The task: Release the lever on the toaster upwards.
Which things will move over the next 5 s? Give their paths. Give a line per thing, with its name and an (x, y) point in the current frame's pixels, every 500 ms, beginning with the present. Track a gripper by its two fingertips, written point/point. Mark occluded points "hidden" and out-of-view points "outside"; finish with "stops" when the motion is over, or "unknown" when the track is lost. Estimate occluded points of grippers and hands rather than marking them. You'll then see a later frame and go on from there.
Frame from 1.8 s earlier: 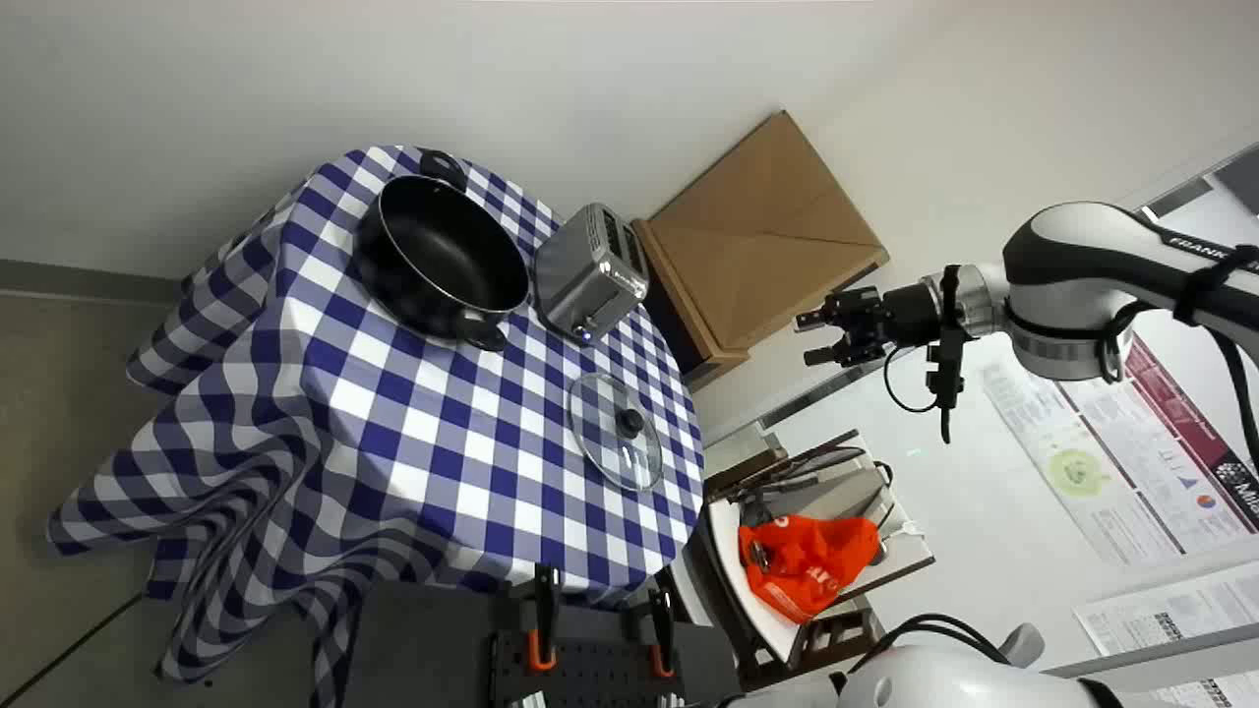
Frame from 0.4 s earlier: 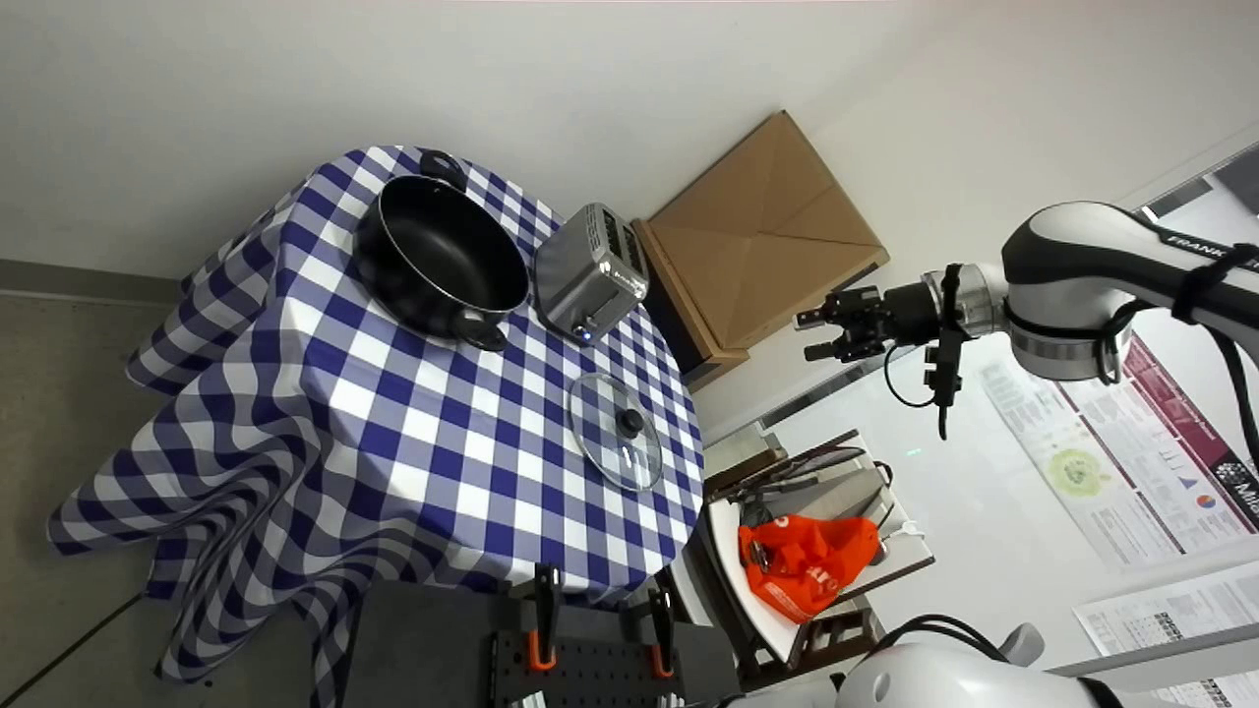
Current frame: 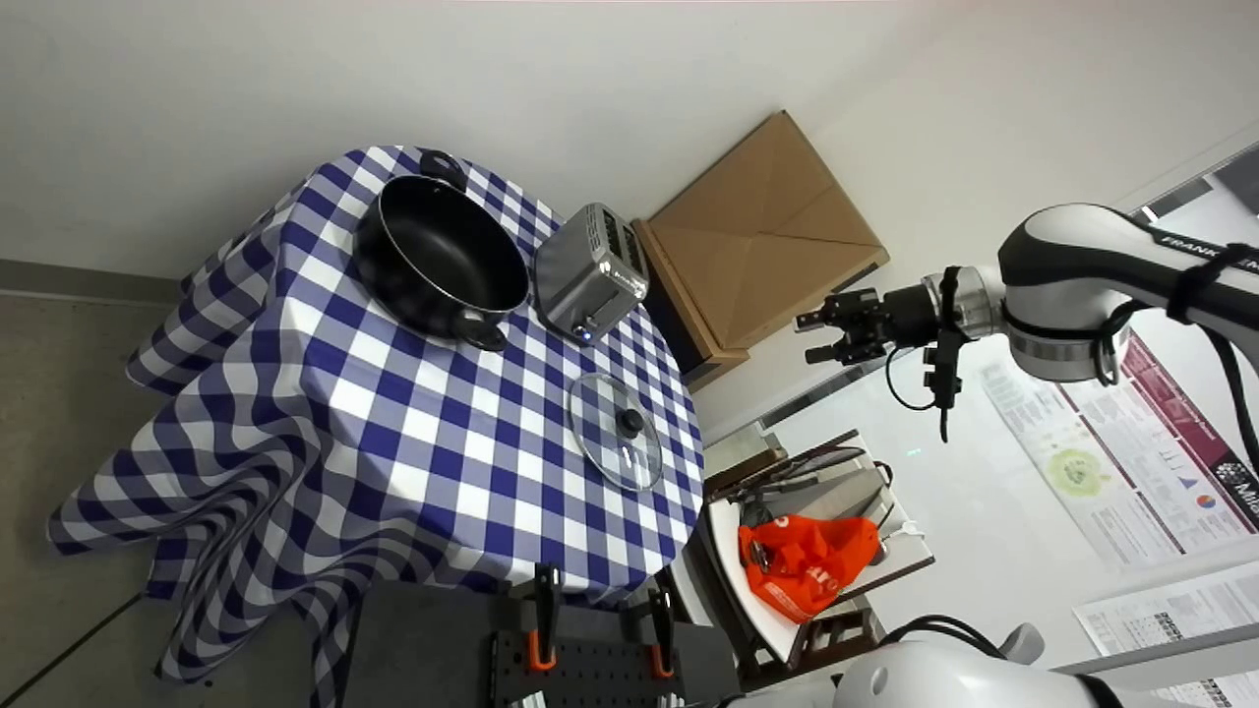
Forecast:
gripper: (806, 359)/(793, 329) (794, 355)/(786, 340) (772, 357)/(772, 357) (726, 359)/(726, 359) (670, 350)/(670, 349) (647, 336)/(647, 336) (630, 350)/(630, 350) (616, 358)/(615, 358) (606, 357)/(605, 357) (595, 350)/(594, 350) (589, 347)/(588, 347)

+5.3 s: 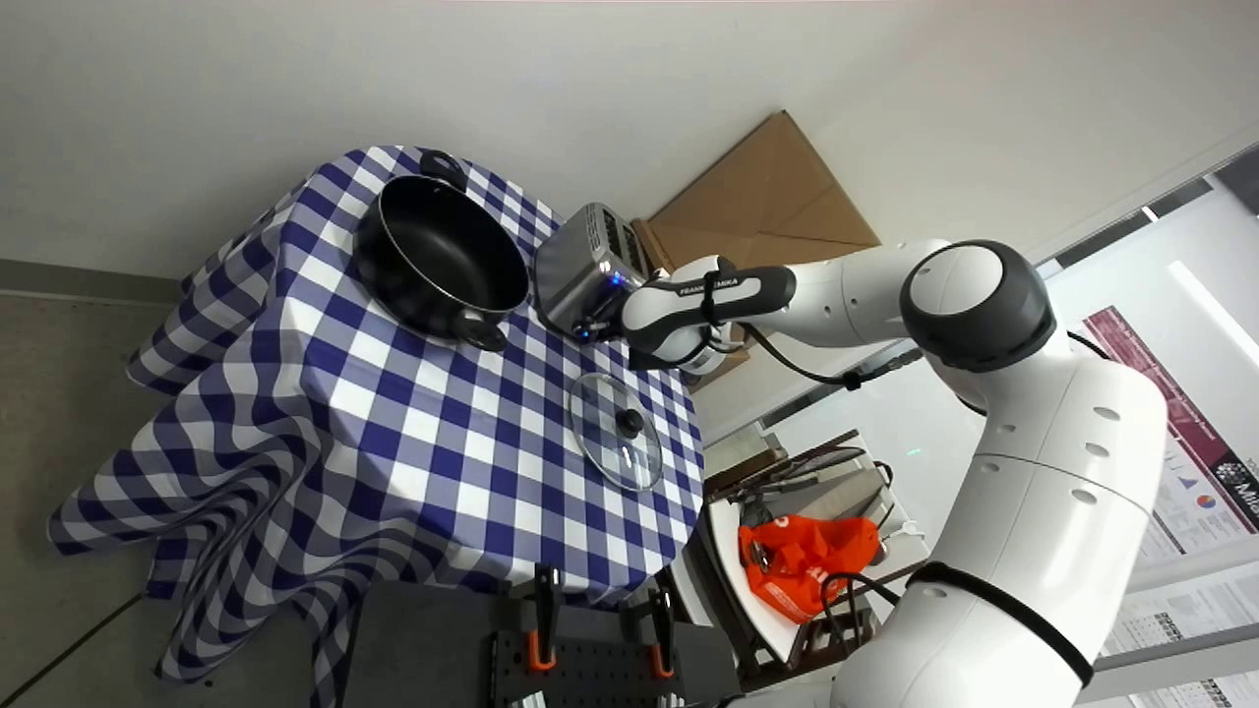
gripper: (584, 343)/(584, 343) (582, 336)/(582, 336) (581, 335)/(581, 335) (579, 337)/(579, 337) (579, 337)/(579, 337) (586, 333)/(586, 333) (577, 344)/(577, 344) (582, 332)/(582, 331) (634, 302)/(633, 301) (662, 305)/(661, 304) (710, 344)/(709, 344)

